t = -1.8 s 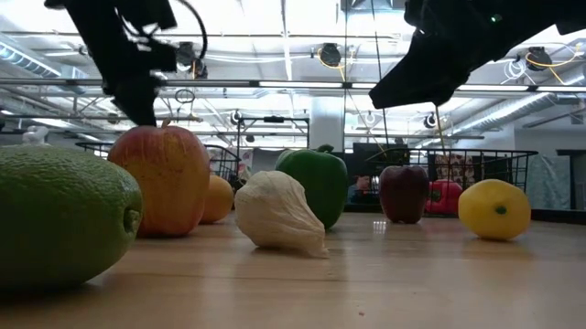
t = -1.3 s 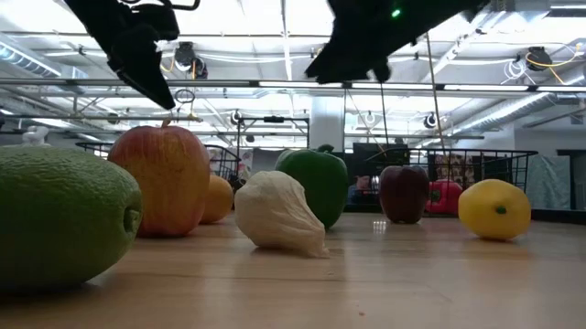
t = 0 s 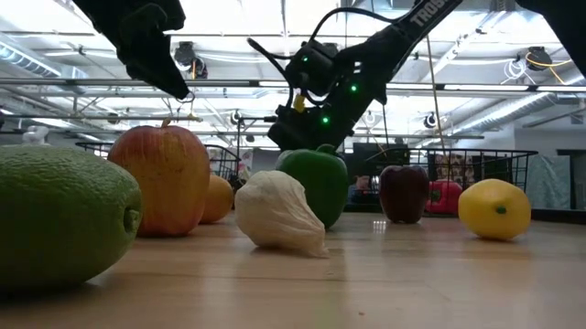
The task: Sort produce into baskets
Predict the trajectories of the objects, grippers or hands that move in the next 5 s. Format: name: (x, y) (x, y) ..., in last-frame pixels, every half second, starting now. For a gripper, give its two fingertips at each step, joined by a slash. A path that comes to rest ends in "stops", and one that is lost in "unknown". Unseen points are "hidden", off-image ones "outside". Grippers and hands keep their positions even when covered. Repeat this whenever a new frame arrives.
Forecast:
small yellow lemon: hidden hidden hidden hidden (243, 89) (215, 127) hidden hidden hidden hidden hidden
robot's left gripper: (185, 97)/(188, 93) (185, 97)/(187, 93) (185, 98)/(187, 93) (186, 91)/(188, 85) (176, 43)/(178, 32) (175, 41)/(176, 30) (172, 44)/(173, 34) (172, 44)/(173, 35) (171, 45)/(169, 35) (218, 42)/(215, 36) (286, 47)/(285, 38)
robot's right gripper: (277, 196)/(288, 197) (276, 197)/(286, 200) (283, 215)/(299, 217) (262, 171)/(276, 177) (225, 87)/(238, 97) (200, 126)/(214, 133) (204, 134)/(218, 141) (201, 130)/(219, 141) (287, 34)/(295, 47) (376, 52)/(379, 57) (410, 82)/(407, 86)

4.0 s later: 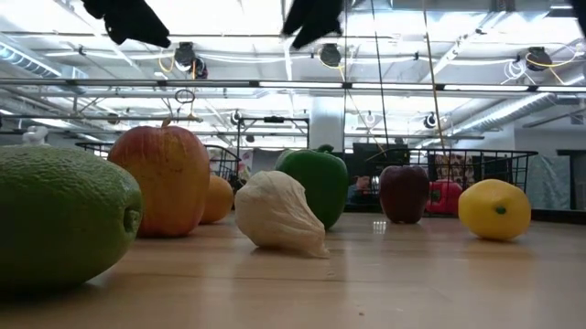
green bell pepper: (311, 188) (311, 188) (311, 188) (311, 188) (311, 188) (314, 188) (315, 188) (316, 188) (314, 188) (313, 188) (334, 125)
robot's left gripper: (171, 45)/(169, 35) (218, 42)/(215, 36) (286, 47)/(285, 38) (308, 103)/(303, 94) (317, 129)/(315, 123) (303, 152)/(298, 146) (300, 141)/(295, 134) (292, 150)/(286, 143) (292, 150)/(286, 143) (292, 150)/(286, 143) (280, 99)/(277, 92)
robot's right gripper: (287, 34)/(295, 47) (376, 52)/(379, 57) (410, 82)/(407, 86) (410, 53)/(407, 58) (401, 28)/(399, 36) (372, 73)/(373, 78) (334, 125)/(339, 133) (322, 147)/(327, 153) (324, 152)/(326, 154) (325, 153)/(325, 153) (345, 100)/(345, 100)

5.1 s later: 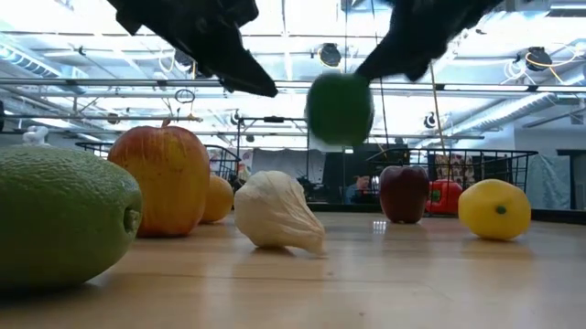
green bell pepper: (340, 110) (385, 50) (402, 80) (404, 132) (397, 169) (396, 179) hidden hidden hidden hidden hidden
robot's left gripper: (275, 93)/(271, 86) (267, 80)/(262, 70) (268, 80)/(263, 72) (268, 81)/(263, 74) (262, 89)/(257, 82) (259, 92)/(254, 84) (259, 92)/(253, 84) (255, 97)/(249, 89) (245, 110)/(240, 104) (219, 115)/(212, 104) (186, 76)/(185, 61)
robot's right gripper: (355, 77)/(355, 77) (399, 13)/(400, 14) (423, 53)/(424, 53) (401, 123)/(402, 123) (394, 158)/(395, 157) (392, 168)/(396, 167) (387, 150)/(398, 149) (389, 89)/(397, 93) (402, 118)/(405, 120) (403, 124)/(406, 125) (402, 123)/(406, 125)

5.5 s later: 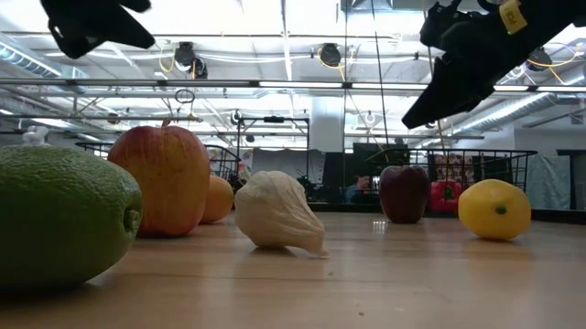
red-yellow apple: (159, 181) (159, 181) (159, 181) (159, 181) (159, 181) (159, 181) (161, 180) (181, 142) (216, 70) (201, 74) (189, 116)
robot's left gripper: (152, 42)/(146, 6) (153, 81)/(146, 60) (163, 122)/(165, 113) (163, 121)/(165, 115) (166, 129)/(167, 127) (168, 129)/(170, 127) (170, 129)/(171, 128) (195, 98)/(195, 97) (219, 37)/(220, 37) (204, 48)/(205, 49) (193, 94)/(193, 94)

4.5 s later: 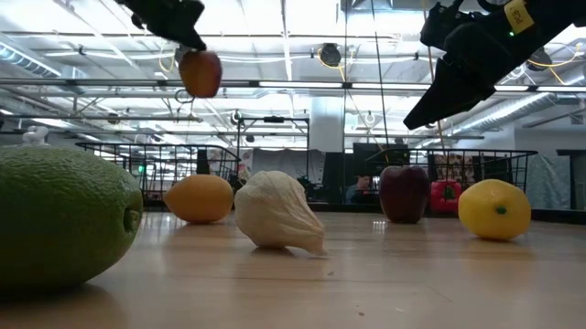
red-yellow apple: (201, 74) (189, 116) (181, 152) (174, 175) (167, 181) (159, 188) stops
robot's left gripper: (204, 48)/(205, 49) (193, 94)/(193, 94) (186, 140)/(187, 140) (184, 156)/(186, 157) (182, 146)/(188, 149) (203, 96)/(207, 94) (199, 92)/(202, 88) (194, 100)/(193, 91) (192, 153)/(196, 149) (190, 186)/(198, 191) (198, 201)/(206, 208)

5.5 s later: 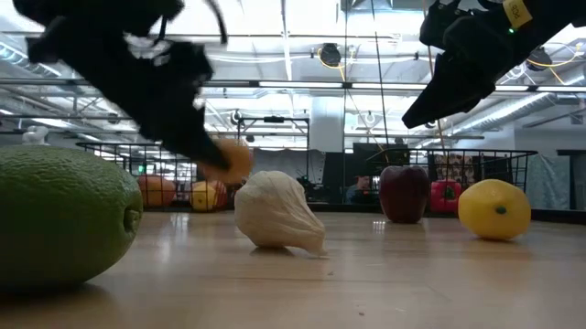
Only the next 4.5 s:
orange citrus fruit: (225, 162) (229, 65) (192, 104) (190, 135) (187, 165) (186, 184) stops
robot's left gripper: (219, 164)/(228, 164) (222, 59)/(236, 62) (179, 105)/(194, 113) (175, 134)/(189, 141) (172, 152)/(190, 160) (188, 130)/(207, 135) (225, 98)/(239, 90) (239, 89)/(250, 76) (248, 73)/(254, 53) (253, 65)/(257, 49)
robot's right gripper: (404, 122)/(405, 126) (403, 122)/(405, 126) (404, 122)/(405, 126) (403, 122)/(405, 126) (403, 122)/(405, 126) (403, 122)/(405, 126) (403, 121)/(404, 125) (397, 107)/(399, 113) (425, 78)/(426, 90) (425, 102)/(429, 113)

